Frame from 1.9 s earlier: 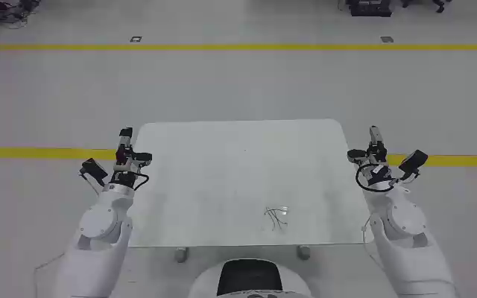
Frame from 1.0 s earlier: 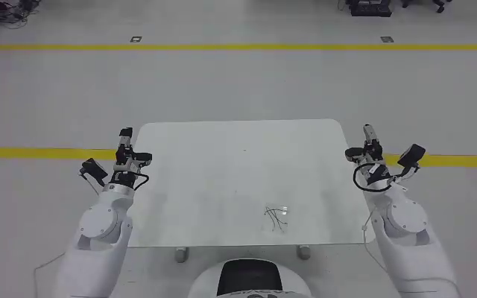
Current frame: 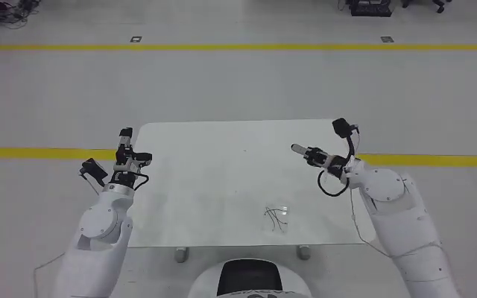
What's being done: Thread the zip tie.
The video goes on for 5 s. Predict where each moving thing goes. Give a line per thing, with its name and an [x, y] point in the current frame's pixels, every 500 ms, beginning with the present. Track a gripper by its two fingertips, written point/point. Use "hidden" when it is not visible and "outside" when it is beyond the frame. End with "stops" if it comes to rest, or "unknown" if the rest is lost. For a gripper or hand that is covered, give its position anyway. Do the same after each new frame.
robot's right gripper: [291, 146]/[310, 155] [274, 170]/[298, 169] [270, 187]/[302, 174] [267, 193]/[299, 179] [262, 210]/[295, 191] [262, 212]/[295, 193] [261, 215]/[295, 203] [259, 219]/[293, 202] [260, 221]/[292, 201] stops

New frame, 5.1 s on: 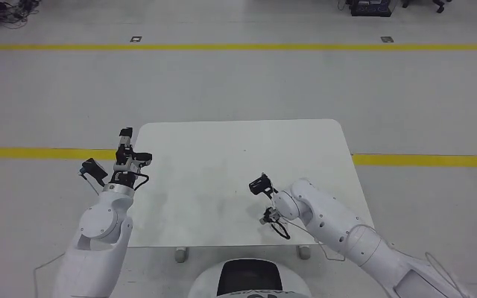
black zip tie: [275, 218] [273, 218] [272, 218] [270, 218] [268, 218] [268, 216] [277, 210] [278, 207] [281, 205] [282, 206] [280, 209]
robot's right gripper: [259, 224]/[289, 203] [266, 220]/[278, 213] [270, 222]/[279, 217] [271, 223]/[279, 219] [275, 222]/[277, 221] [276, 218]/[276, 218] [278, 211]/[278, 211] [276, 207]/[277, 207] [282, 203]/[282, 203] [280, 207]/[280, 206] [279, 207]/[279, 207]

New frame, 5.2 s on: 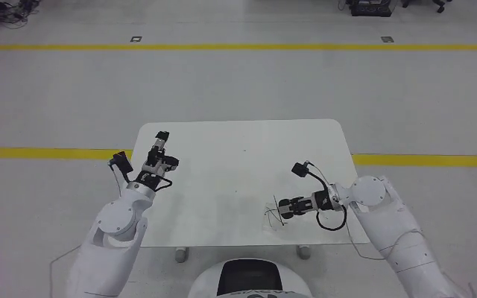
black zip tie: [279, 211] [277, 214] [272, 219] [269, 221] [267, 222] [264, 223] [262, 222] [259, 222] [258, 220] [257, 219] [257, 215]
robot's left gripper: [171, 159]/[164, 133] [191, 162]/[188, 135] [213, 170]/[220, 146] [214, 170]/[221, 146] [232, 180]/[237, 161] [236, 192]/[235, 172] [237, 197]/[238, 180] [244, 197]/[250, 183] [244, 196]/[250, 183] [247, 195]/[254, 184] [252, 192]/[254, 189]
robot's right gripper: [277, 211]/[278, 211] [278, 216]/[278, 215] [271, 221]/[271, 221] [270, 221]/[271, 221] [266, 223]/[266, 222] [265, 223]/[265, 223] [263, 224]/[263, 224] [259, 222]/[259, 222] [258, 220]/[258, 220] [256, 219]/[256, 219] [257, 215]/[257, 215]

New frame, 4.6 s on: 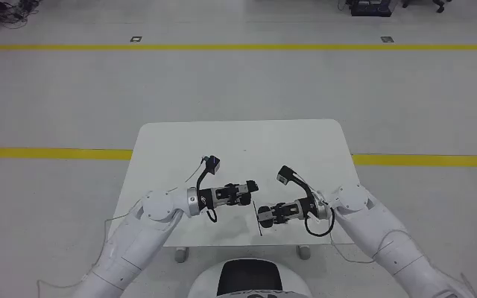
black zip tie: [257, 218] [257, 214] [257, 213] [257, 212] [256, 212] [253, 208] [244, 191] [241, 180] [238, 170] [236, 162] [236, 163]
robot's left gripper: [248, 194]/[254, 185] [252, 192]/[254, 190] [253, 194]/[255, 192] [254, 196]/[256, 194] [255, 197]/[256, 196] [253, 193]/[253, 193] [241, 178]/[241, 178] [240, 172]/[240, 171] [233, 156]/[233, 156] [226, 153]/[226, 153] [226, 154]/[226, 154]
robot's right gripper: [257, 218]/[257, 218] [257, 214]/[257, 214] [256, 212]/[256, 212] [256, 212]/[256, 212] [254, 212]/[254, 212] [255, 210]/[255, 211] [266, 202]/[267, 209] [263, 188]/[263, 194] [259, 184]/[262, 190] [259, 178]/[259, 186] [263, 173]/[260, 185]

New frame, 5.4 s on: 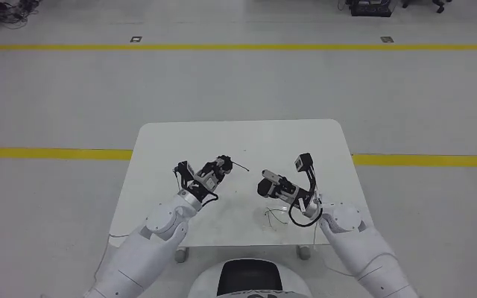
black zip tie: [236, 164] [237, 165] [240, 166] [242, 168] [243, 170] [244, 169] [253, 168] [262, 171] [264, 180] [260, 187] [253, 197]
robot's left gripper: [227, 157]/[227, 157] [230, 159]/[230, 158] [231, 160]/[231, 160] [234, 162]/[233, 162] [233, 163]/[233, 163] [234, 164]/[234, 163] [230, 175]/[222, 149] [236, 182]/[227, 153] [239, 193]/[236, 165] [233, 204]/[233, 178] [233, 208]/[235, 185]
robot's right gripper: [264, 171]/[258, 185] [262, 170]/[257, 183] [255, 171]/[253, 177] [254, 173]/[253, 176] [252, 174]/[252, 175] [253, 174]/[253, 174] [261, 170]/[261, 171] [272, 174]/[272, 175] [278, 183]/[278, 183] [275, 188]/[274, 189] [269, 196]/[268, 197]

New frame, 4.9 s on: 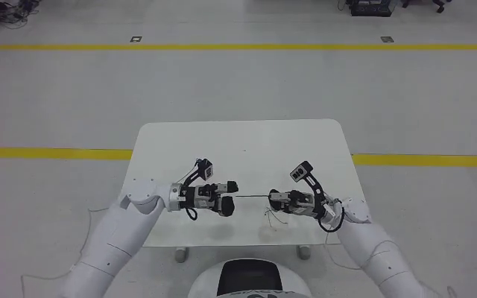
black zip tie: [253, 196] [252, 201] [248, 203] [247, 202] [246, 200] [245, 199] [244, 198] [242, 199] [241, 199] [240, 200] [239, 204]
robot's left gripper: [233, 208]/[235, 185] [237, 206]/[242, 184] [240, 202]/[244, 180] [242, 200]/[247, 180] [243, 204]/[244, 182] [245, 203]/[242, 181] [246, 202]/[238, 177] [247, 205]/[242, 182] [245, 206]/[241, 182] [245, 206]/[241, 183] [248, 205]/[247, 187]
robot's right gripper: [269, 196]/[268, 197] [267, 201]/[266, 202] [264, 203]/[263, 203] [262, 202]/[261, 203] [261, 201]/[261, 201] [261, 198]/[260, 198] [259, 199]/[258, 199] [256, 198]/[256, 199] [257, 199]/[256, 199] [255, 202]/[254, 202] [254, 205]/[254, 205]

